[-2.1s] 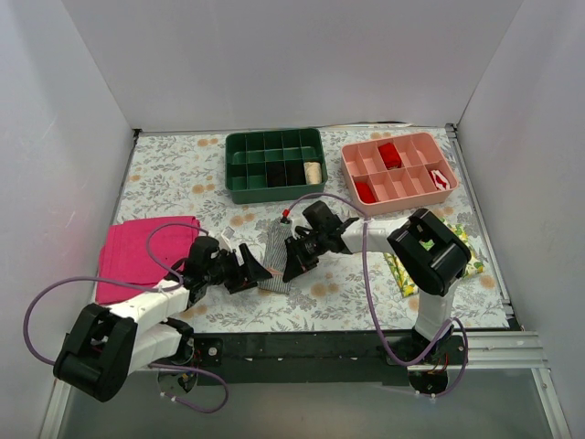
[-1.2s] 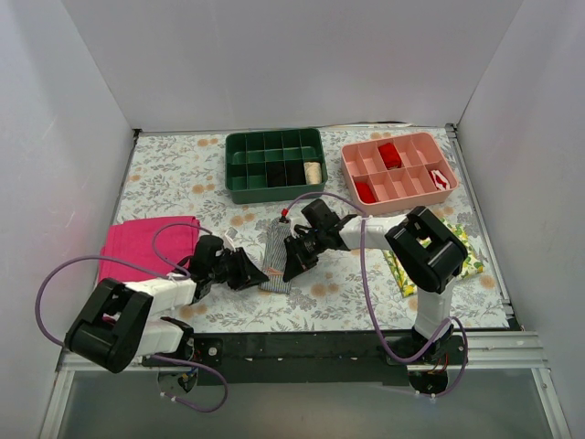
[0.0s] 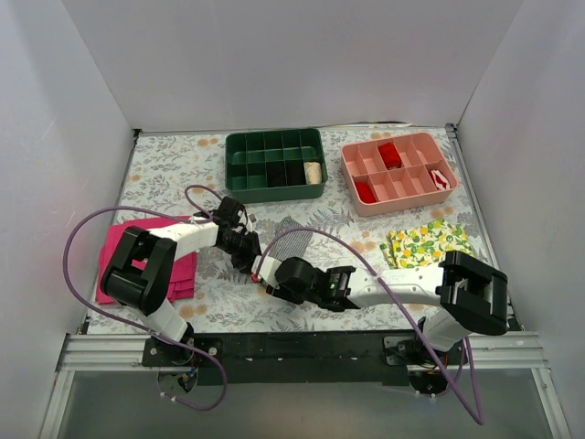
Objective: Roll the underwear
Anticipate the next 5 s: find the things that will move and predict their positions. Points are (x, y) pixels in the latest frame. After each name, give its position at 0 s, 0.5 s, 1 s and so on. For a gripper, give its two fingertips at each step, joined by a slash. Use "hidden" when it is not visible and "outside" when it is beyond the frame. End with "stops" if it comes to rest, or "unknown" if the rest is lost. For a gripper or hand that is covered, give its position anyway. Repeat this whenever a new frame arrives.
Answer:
grey striped underwear: (282, 249) (283, 250) (281, 252) (278, 254) (275, 256) (275, 258) (273, 261) (274, 257) (274, 253) stops
robot's left gripper: (264, 276)/(268, 274) (262, 276)/(266, 275) (262, 277)/(266, 275) (257, 275)/(263, 272) (241, 258)/(259, 250) (240, 261)/(257, 253) (244, 266)/(260, 257) (246, 272)/(261, 263) (253, 273)/(264, 267) (250, 280)/(263, 272) (252, 275)/(265, 267)
robot's right gripper: (284, 289)/(288, 277) (274, 297)/(277, 284) (273, 291)/(275, 283) (269, 288)/(269, 287) (264, 291)/(264, 291) (267, 279)/(267, 279) (273, 280)/(273, 280) (277, 275)/(277, 275) (275, 271)/(275, 271) stops

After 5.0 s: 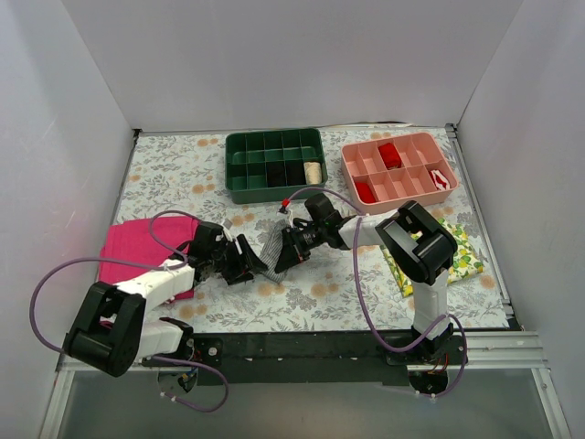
robot's left gripper: (252, 275)/(265, 267) (256, 270)/(269, 262) (258, 269)/(270, 261) (258, 269)/(270, 260) (251, 264)/(265, 255) (248, 275)/(263, 266) (248, 277)/(262, 267) (251, 273)/(264, 264) (258, 269)/(269, 260) stops
robot's right gripper: (274, 270)/(275, 270) (272, 264)/(278, 260) (272, 268)/(281, 259) (280, 259)/(281, 258) (274, 271)/(275, 270) (273, 272)/(274, 272) (273, 274)/(273, 274) (272, 275)/(274, 273) (280, 265)/(287, 259) (277, 267)/(284, 256) (277, 268)/(283, 261)

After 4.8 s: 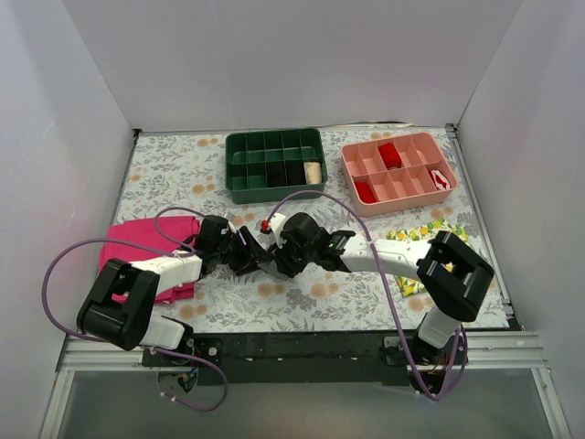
robot's left gripper: (260, 267)/(270, 258) (256, 267)/(270, 256) (258, 263)/(269, 254) (261, 259)/(267, 254) (262, 259)/(268, 254) (262, 259)/(269, 254) (263, 259)/(269, 254) (263, 259)/(269, 254) (263, 259)/(270, 254) (263, 259)/(271, 253) (240, 260)/(259, 248)

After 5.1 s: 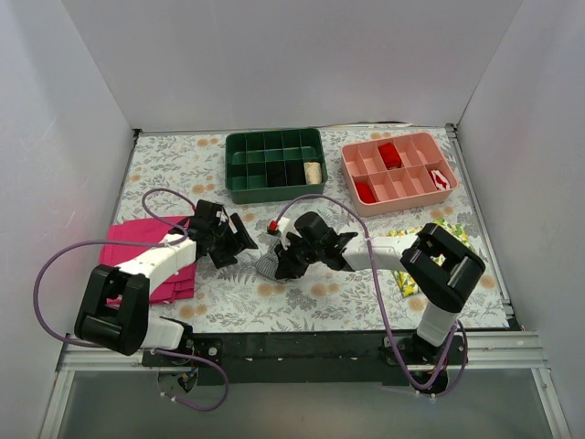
grey striped underwear: (275, 262) (284, 264) (288, 264) (290, 264) (291, 264) (291, 263) (291, 263) (292, 262) (297, 259) stops
robot's left gripper: (237, 260)/(257, 247) (242, 261)/(261, 249) (258, 267)/(275, 259) (265, 273)/(282, 265) (269, 266)/(285, 258) (260, 272)/(277, 264) (266, 270)/(280, 264) (273, 269)/(282, 265) (279, 265)/(286, 261) stops
robot's right gripper: (277, 274)/(278, 273) (287, 276)/(288, 276) (292, 274)/(293, 274) (294, 273)/(295, 273) (295, 272)/(297, 272) (295, 271)/(297, 271) (295, 271)/(297, 271) (296, 271)/(298, 271) (293, 268)/(306, 263) (297, 264)/(311, 249) (298, 271)/(309, 256)

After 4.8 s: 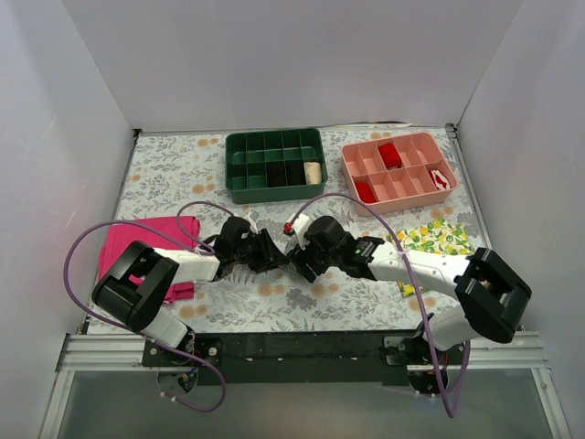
grey striped underwear: (299, 258) (297, 259) (292, 263) (292, 272) (292, 271) (295, 266) (297, 264) (297, 265) (296, 267) (292, 270) (288, 273)
robot's left gripper: (281, 264)/(288, 260) (281, 264)/(288, 260) (266, 266)/(280, 259) (264, 274)/(279, 267) (268, 273)/(283, 266) (273, 271)/(286, 264) (277, 268)/(290, 262) (277, 268)/(290, 262) (276, 268)/(291, 261) (270, 267)/(287, 259) (274, 265)/(288, 258)
robot's right gripper: (298, 270)/(310, 253) (302, 268)/(305, 264) (296, 274)/(296, 273) (297, 277)/(298, 277) (298, 276)/(299, 276) (298, 269)/(307, 266) (297, 265)/(314, 249) (297, 273)/(306, 262) (296, 272)/(304, 263) (293, 274)/(301, 266) (288, 280)/(294, 274)

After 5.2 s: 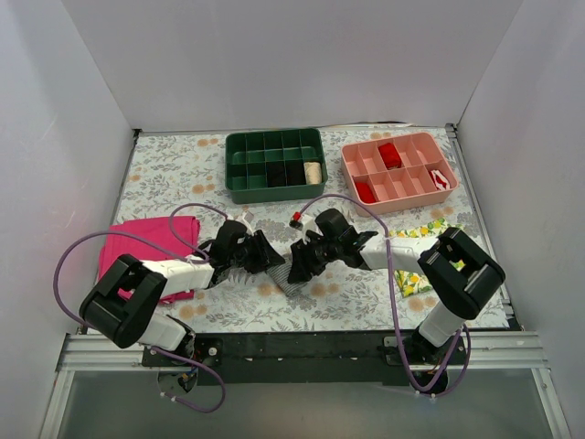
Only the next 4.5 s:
grey striped underwear: (288, 273) (289, 275) (288, 273) hidden hidden hidden (298, 230) (288, 171) (289, 153) (299, 174)
robot's left gripper: (278, 263)/(285, 260) (280, 263)/(284, 261) (282, 263)/(285, 262) (282, 264)/(285, 262) (280, 264)/(284, 262) (262, 259)/(277, 251) (245, 236)/(262, 225) (234, 237)/(253, 224) (225, 203)/(248, 186) (232, 175)/(252, 159)
robot's right gripper: (287, 280)/(294, 274) (293, 269)/(308, 255) (284, 287)/(298, 264) (288, 292)/(299, 268) (290, 287)/(302, 268) (295, 277)/(299, 272) (300, 238)/(305, 236) (293, 176)/(298, 176) (291, 157)/(297, 158) (303, 180)/(309, 180)

